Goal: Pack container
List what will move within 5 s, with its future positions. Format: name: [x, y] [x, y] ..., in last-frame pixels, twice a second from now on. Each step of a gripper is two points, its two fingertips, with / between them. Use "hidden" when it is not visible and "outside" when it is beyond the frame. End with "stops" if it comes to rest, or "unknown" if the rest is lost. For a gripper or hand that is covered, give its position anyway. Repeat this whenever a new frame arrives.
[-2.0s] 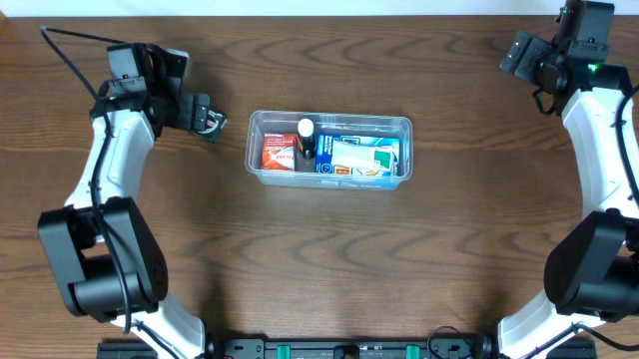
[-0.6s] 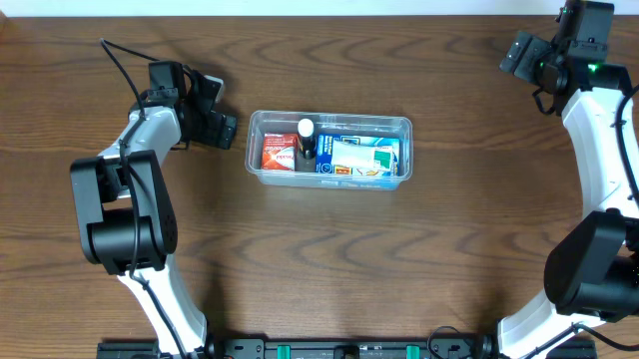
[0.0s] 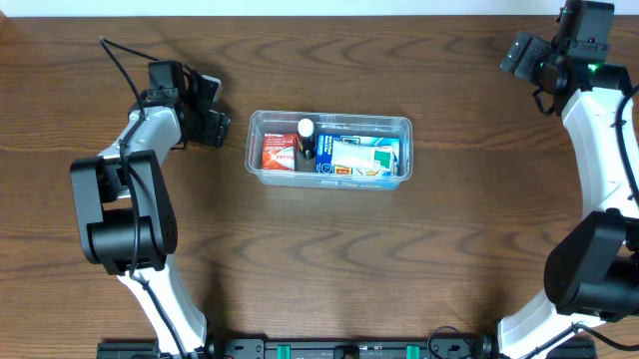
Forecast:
small dark green box with round white label: hidden [211, 126] [211, 126] hidden hidden hidden hidden hidden hidden [278, 160] [278, 160]
robot's left gripper: [197, 105]/[226, 115] [187, 91]/[219, 95] [181, 95]/[220, 104] [186, 106]/[223, 116] [197, 109]/[228, 118] [200, 110]/[225, 117] [183, 94]/[213, 96] [260, 117]/[288, 120] [261, 125]/[294, 127] [260, 122]/[297, 124] [247, 85]/[297, 91]

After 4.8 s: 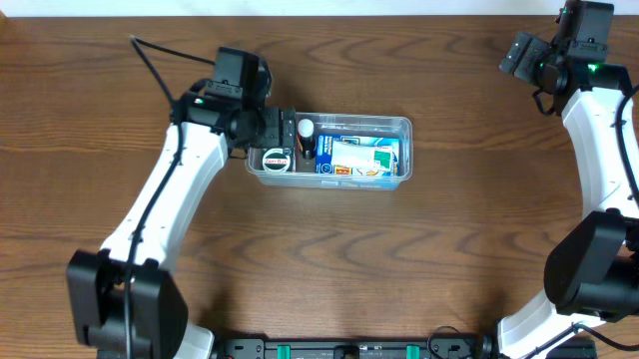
robot's left gripper: [254, 114]/[301, 117] [240, 63]/[294, 77] [240, 76]/[293, 91] [183, 109]/[247, 123] [130, 163]/[207, 174] [136, 163]/[204, 165] [132, 175]/[196, 173] [145, 186]/[204, 184] [149, 198]/[206, 195] [148, 198]/[205, 195] [166, 214]/[216, 212]

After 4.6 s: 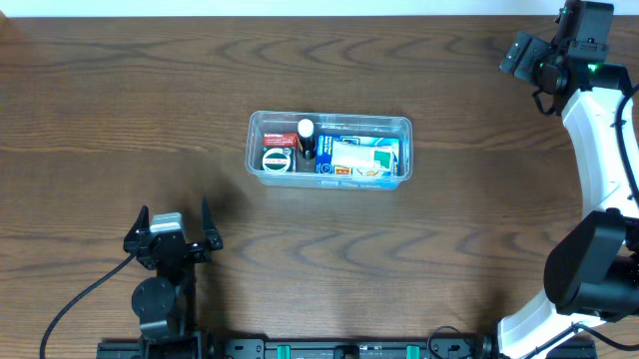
robot's left gripper: [148, 198]/[205, 195] [171, 221]/[219, 219] [165, 213]/[215, 211] [160, 198]/[215, 197] stops
robot's right gripper: [516, 52]/[563, 73] [516, 52]/[563, 73] [516, 52]/[563, 73] [516, 52]/[563, 73] [516, 52]/[563, 73] [516, 52]/[563, 73] [516, 54]/[563, 76] [550, 51]/[612, 70] [505, 149]/[568, 150] [492, 187]/[551, 188] [483, 198]/[539, 199]

